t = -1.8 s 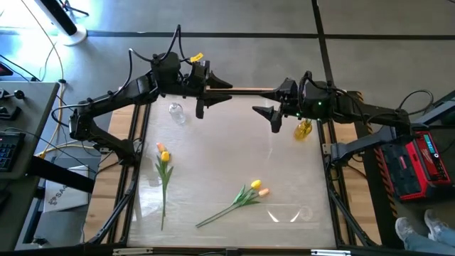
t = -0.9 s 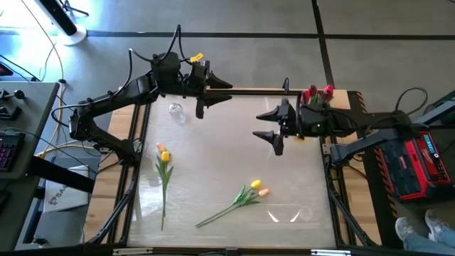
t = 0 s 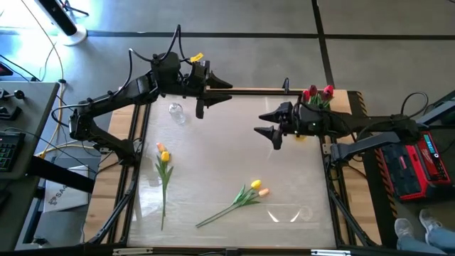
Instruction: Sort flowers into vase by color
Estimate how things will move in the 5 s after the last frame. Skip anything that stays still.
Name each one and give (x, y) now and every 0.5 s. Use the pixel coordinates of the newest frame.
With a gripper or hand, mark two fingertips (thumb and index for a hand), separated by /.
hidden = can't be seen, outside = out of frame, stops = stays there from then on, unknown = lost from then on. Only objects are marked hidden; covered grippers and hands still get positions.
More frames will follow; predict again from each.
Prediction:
robot's left gripper: (232, 87)/(231, 96) (232, 87)/(231, 96) (232, 87)/(231, 96) (232, 87)/(231, 96) (232, 87)/(231, 96) (232, 86)/(232, 95) (233, 86)/(232, 95) (229, 101)/(230, 109) (229, 123)/(230, 132) (231, 149)/(232, 157) (229, 159)/(230, 167)
robot's right gripper: (255, 128)/(259, 118) (254, 129)/(258, 117) (254, 131)/(256, 118) (253, 126)/(256, 114) (256, 111)/(263, 102) (259, 114)/(261, 111) (259, 112)/(259, 112) (259, 112)/(259, 112) (261, 115)/(261, 115) (253, 126)/(253, 126) (248, 131)/(248, 131)

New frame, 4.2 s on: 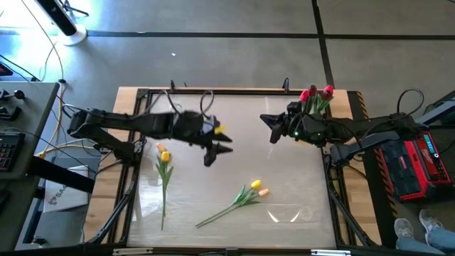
robot's left gripper: (231, 140)/(232, 148) (230, 152)/(231, 161) (229, 161)/(230, 169) (229, 167)/(230, 175) (211, 161)/(210, 171) (202, 157)/(201, 166) (201, 153)/(200, 161) (201, 154)/(200, 162) (199, 154)/(198, 162) (199, 150)/(199, 158) (199, 149)/(199, 157)
robot's right gripper: (261, 116)/(261, 116) (249, 131)/(249, 131) (247, 133)/(247, 133) (246, 155)/(246, 155) (240, 178)/(240, 178) (240, 206)/(242, 207) (238, 214)/(246, 216) (238, 211)/(243, 213) (234, 209)/(238, 211) (239, 200)/(243, 203) (250, 207)/(255, 209)

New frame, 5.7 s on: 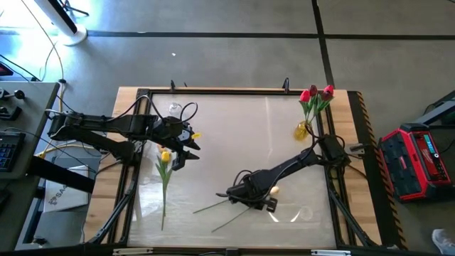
peach tulip: (250, 207) (251, 208) (251, 208) (251, 203) (245, 181) (225, 146) (198, 125) (186, 105) stops
robot's left gripper: (199, 149)/(199, 157) (199, 149)/(199, 157) (199, 149)/(199, 157) (199, 149)/(199, 157) (201, 143)/(201, 151) (190, 126)/(190, 133) (168, 116)/(169, 122) (167, 115)/(167, 120) (183, 114)/(183, 122) (188, 111)/(188, 117) (195, 118)/(195, 118)
robot's right gripper: (252, 208)/(256, 209) (252, 210)/(252, 210) (251, 208)/(254, 209) (252, 204)/(252, 204) (248, 179)/(248, 179) (226, 148)/(226, 148) (200, 129)/(200, 129) (188, 111)/(188, 111) (185, 108)/(185, 108) (187, 107)/(187, 107) (188, 110)/(188, 110)

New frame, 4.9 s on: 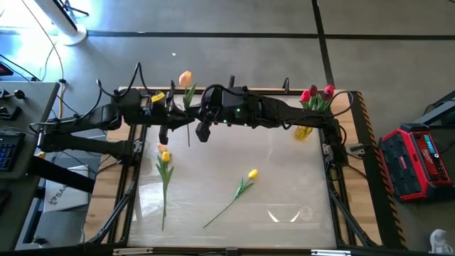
peach tulip: (187, 104) (186, 102) (174, 89) (175, 90) (174, 89) (173, 89) (173, 90) (172, 90) (170, 89) (168, 88) (173, 86)
hand on the left: outside (446, 234)/(442, 236) (432, 213)/(427, 214) (428, 210)/(424, 212) (428, 209)/(424, 211) (433, 211)/(429, 212) (434, 211)/(430, 213) (434, 211)/(429, 213) (434, 211)/(429, 213) (434, 212)/(429, 214) outside
robot's left gripper: (195, 117)/(195, 118) (191, 112)/(191, 112) (180, 101)/(180, 101) (179, 99)/(179, 99) (180, 101)/(180, 101) (180, 103)/(180, 103) (180, 103)/(180, 103) (179, 103)/(179, 103) (176, 102)/(176, 102) (176, 100)/(176, 100) (180, 98)/(180, 98)
robot's right gripper: (188, 109)/(188, 109) (189, 111)/(190, 109) (198, 108)/(200, 105) (210, 109)/(213, 106) (211, 115)/(214, 112) (211, 116)/(214, 113) (206, 115)/(209, 112) (223, 101)/(223, 101) (242, 100)/(242, 100) (248, 105)/(248, 105) (248, 105)/(248, 105)

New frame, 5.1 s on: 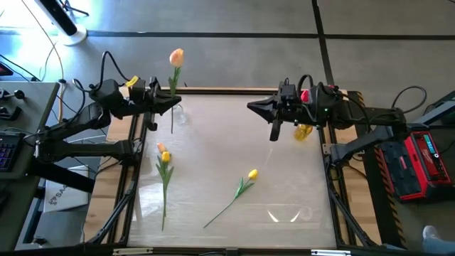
peach tulip: (174, 85) (182, 81) (171, 79) (165, 77) (165, 75) (165, 73) (166, 77) (168, 83) (169, 88) stops
robot's left gripper: (181, 98)/(181, 98) (189, 93)/(189, 93) (196, 94)/(196, 94) (171, 84)/(171, 84) (172, 81)/(172, 81) (172, 76)/(172, 76) (172, 77)/(172, 77) (176, 80)/(176, 80) (176, 93)/(176, 93) (175, 95)/(178, 97) (174, 94)/(181, 99)

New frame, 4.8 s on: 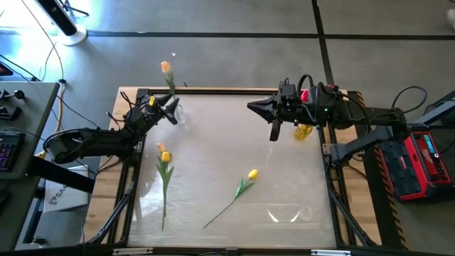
robot's left gripper: (174, 94)/(180, 99) (171, 93)/(178, 99) (171, 91)/(178, 96) (168, 93)/(175, 98) (174, 103)/(180, 108) (192, 118)/(194, 125) (205, 132)/(206, 139) (207, 140)/(208, 145) (194, 140)/(194, 140) (187, 135)/(187, 135) (176, 127)/(176, 127)
robot's right gripper: (248, 105)/(248, 105) (248, 105)/(248, 105) (248, 105)/(248, 105) (248, 105)/(248, 105) (248, 105)/(248, 105) (248, 105)/(248, 105) (248, 105)/(248, 105) (248, 105)/(248, 105) (248, 105)/(248, 105) (248, 105)/(248, 105) (251, 94)/(251, 94)

